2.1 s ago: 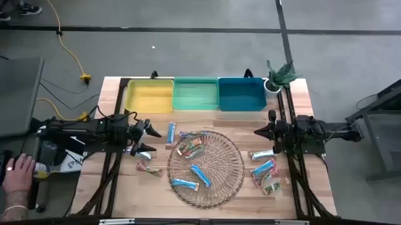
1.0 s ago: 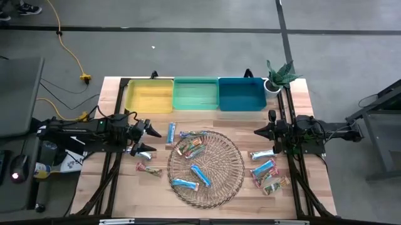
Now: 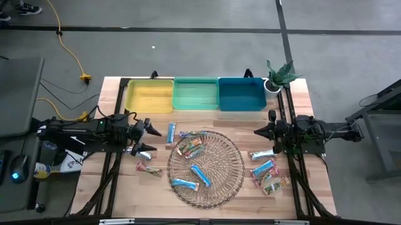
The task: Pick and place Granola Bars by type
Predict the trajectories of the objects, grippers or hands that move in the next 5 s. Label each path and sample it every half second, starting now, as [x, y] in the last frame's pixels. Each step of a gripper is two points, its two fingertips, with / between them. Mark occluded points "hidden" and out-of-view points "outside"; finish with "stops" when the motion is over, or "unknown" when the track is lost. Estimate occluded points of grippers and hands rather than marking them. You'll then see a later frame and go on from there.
robot's left gripper: [162, 136]/[157, 149] [162, 135]/[157, 148] [162, 133]/[158, 146] [162, 134]/[159, 146] [162, 134]/[158, 146] [162, 132]/[159, 145] [162, 131]/[159, 144] [153, 126]/[150, 140] [140, 124]/[136, 138] [140, 138]/[134, 151] [145, 146]/[142, 158]

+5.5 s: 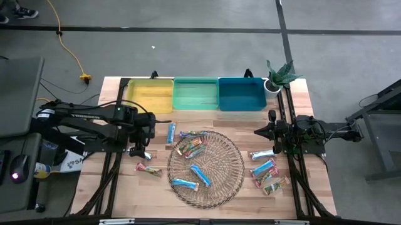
robot's left gripper: [146, 146]/[145, 157] [145, 143]/[142, 156] [150, 146]/[147, 161] [147, 145]/[144, 160] [149, 146]/[146, 160] [145, 146]/[143, 160] [147, 148]/[145, 161] [148, 152]/[147, 159] stops

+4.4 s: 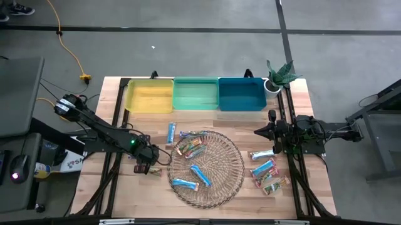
silver and blue granola bar: hidden hidden hidden hidden hidden [167, 144] [199, 117] [237, 92] [236, 78] [232, 90] [230, 95]
robot's left gripper: [149, 154]/[149, 157] [150, 154]/[149, 156] [152, 154]/[151, 157] [166, 150]/[166, 153] [181, 135]/[181, 139] [177, 144]/[175, 148] [208, 112]/[207, 116] [241, 85]/[242, 88] [237, 70]/[239, 71] [233, 85]/[235, 85] [230, 87]/[232, 87]

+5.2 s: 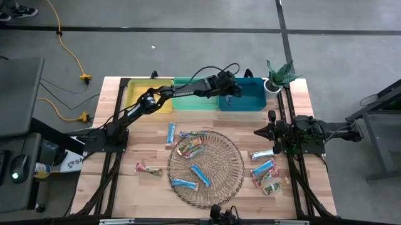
robot's left gripper: [231, 86]/[234, 86] [230, 86]/[237, 88] [241, 82]/[248, 87] [235, 73]/[239, 78] [203, 86]/[202, 93] [182, 106]/[178, 116] [179, 140]/[172, 151] [202, 144]/[193, 154] [202, 155]/[192, 163] [202, 160]/[194, 167] [206, 167]/[199, 174]

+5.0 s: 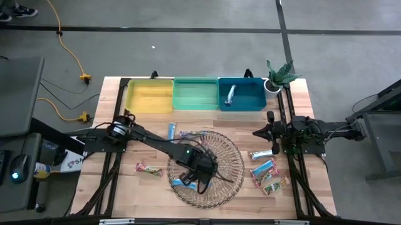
blue granola bar: [200, 176] hidden hidden hidden hidden hidden hidden [227, 143] [232, 132] [243, 102] [241, 54]
robot's left gripper: [206, 167]/[199, 174] [205, 170]/[198, 177] [203, 171]/[196, 178] [203, 172]/[196, 179] [202, 173]/[198, 176] [201, 171]/[199, 173] [216, 161]/[215, 163] [229, 142]/[228, 143] [233, 140]/[231, 141] [248, 103]/[247, 105] [248, 44]/[250, 46]

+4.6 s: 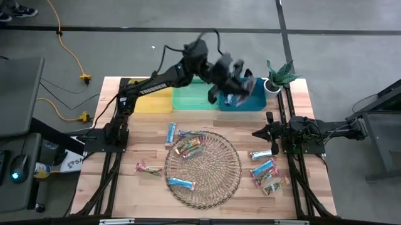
blue granola bar: [246, 91] [239, 45] [236, 66] hidden hidden [244, 96] stops
robot's left gripper: [251, 89]/[250, 91] [240, 42]/[242, 43] [236, 67]/[238, 68] [235, 85]/[236, 85] [231, 89]/[234, 90] [233, 89]/[241, 90] [237, 75]/[241, 79] [206, 82]/[207, 89] [192, 92]/[192, 99] [183, 108]/[183, 115] [182, 115]/[183, 122]

